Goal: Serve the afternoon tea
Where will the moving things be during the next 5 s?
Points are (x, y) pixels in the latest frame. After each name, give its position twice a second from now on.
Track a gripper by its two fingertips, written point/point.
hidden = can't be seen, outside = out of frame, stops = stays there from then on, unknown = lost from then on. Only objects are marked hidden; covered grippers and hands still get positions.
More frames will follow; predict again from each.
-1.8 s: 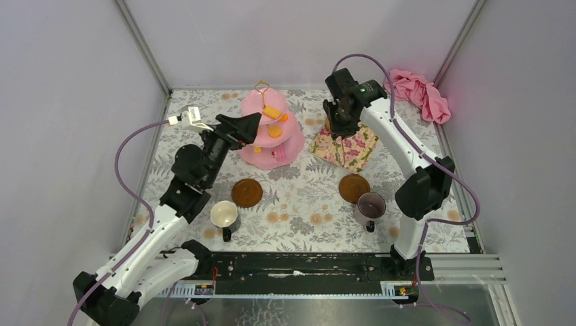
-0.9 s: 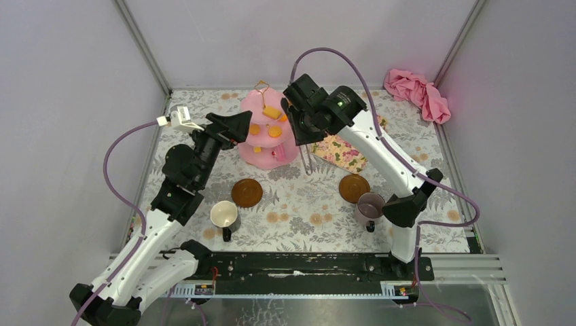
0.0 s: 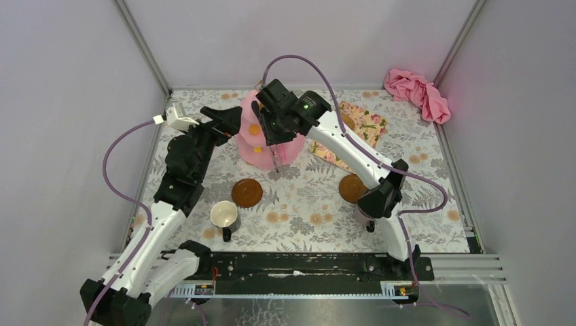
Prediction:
metal tongs with black tips: (266, 137) (262, 135) (259, 133) (259, 132) (259, 132) (261, 137) (261, 138) (261, 138) (261, 138) (264, 136) (277, 144)

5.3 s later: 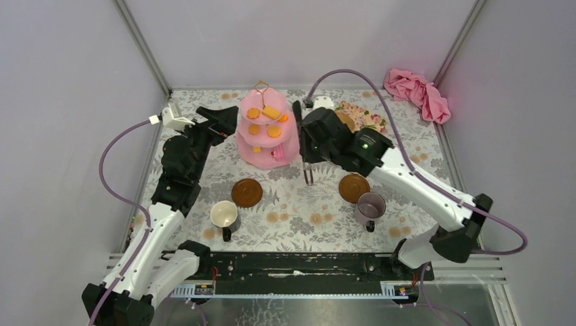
metal tongs with black tips: (304, 143) (347, 144) (352, 147) stops
robot's left gripper: (218, 118)/(234, 106) (220, 122)/(237, 111) (220, 124)/(237, 113) (220, 125)/(238, 114) (220, 125)/(238, 114) (220, 126)/(238, 115) (220, 126)/(238, 115) (218, 125)/(236, 114) (215, 126)/(233, 114) (204, 129)/(224, 114) (181, 136)/(205, 122)
robot's right gripper: (300, 151)/(306, 150) (346, 147)/(350, 148) (352, 153)/(356, 154) (344, 154)/(352, 158) (342, 154)/(354, 158) (344, 148)/(359, 155) (343, 149)/(361, 156) (346, 149)/(363, 156) (342, 133)/(364, 142) (356, 133)/(380, 142) (360, 135)/(384, 145)

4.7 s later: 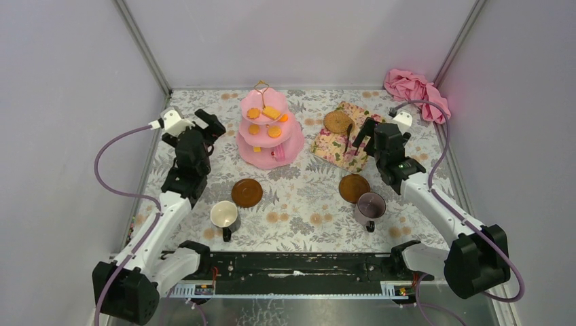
robot's left gripper: (191, 131)/(213, 115) (179, 147)/(202, 134) (177, 154)/(201, 143) (185, 152)/(209, 145) (190, 151)/(214, 146) (201, 154)/(224, 152) stops
robot's right gripper: (359, 135)/(383, 145) (363, 136)/(387, 146) (371, 139)/(395, 149) (372, 139)/(397, 150) (372, 141)/(397, 152) (372, 143)/(397, 153) (372, 143)/(397, 154) (373, 144)/(398, 154) (374, 144)/(398, 153) (377, 144)/(401, 153) (381, 142)/(404, 151)

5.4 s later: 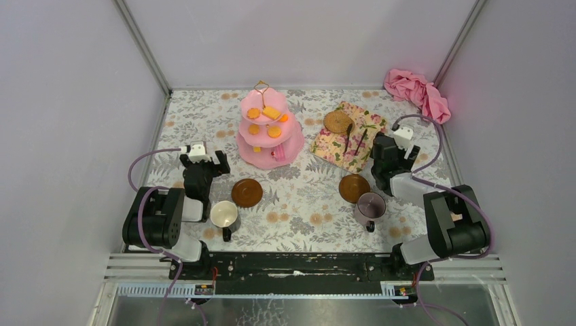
robot's right gripper: (384, 148)/(408, 158) (389, 153)/(412, 164) (391, 161)/(414, 173) (385, 157)/(409, 167) (374, 160)/(399, 166) (377, 163)/(401, 169) (378, 162)/(403, 168) (378, 160)/(400, 164) (384, 160)/(407, 166) stops

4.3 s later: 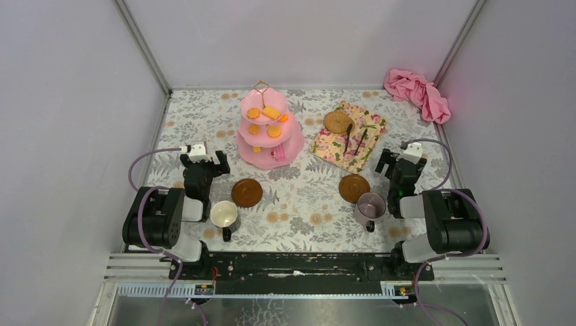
robot's left gripper: (201, 156)/(224, 153) (201, 156)/(224, 153) (202, 156)/(226, 153) (199, 140)/(223, 137) (203, 131)/(223, 123) (202, 129)/(218, 116) (215, 144)/(235, 132) (216, 149)/(237, 137) (217, 149)/(239, 138) stops
robot's right gripper: (385, 157)/(409, 164) (382, 158)/(405, 164) (384, 157)/(408, 164) (385, 159)/(409, 165) (392, 138)/(416, 147) (392, 127)/(411, 139) (380, 153)/(398, 163) (383, 175)/(398, 184) (377, 191)/(390, 200) (375, 204)/(388, 212) (377, 212)/(379, 213)

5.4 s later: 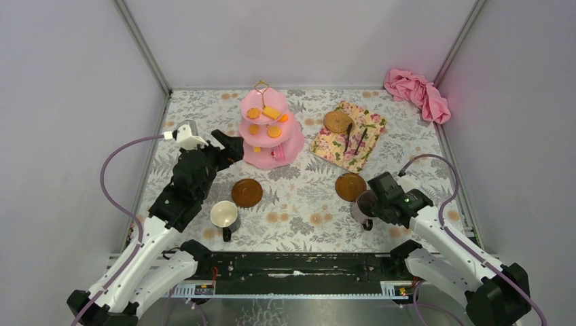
purple mug: (367, 208) (359, 194) (354, 180) stops
robot's right gripper: (378, 212)/(380, 213) (369, 193)/(371, 194) (365, 183)/(367, 184) (369, 181)/(371, 182) (367, 183)/(369, 184) (364, 182)/(366, 183) (363, 182)/(365, 182) (363, 182)/(365, 182) (364, 183)/(366, 184) (361, 183)/(365, 184) (358, 184)/(368, 188)

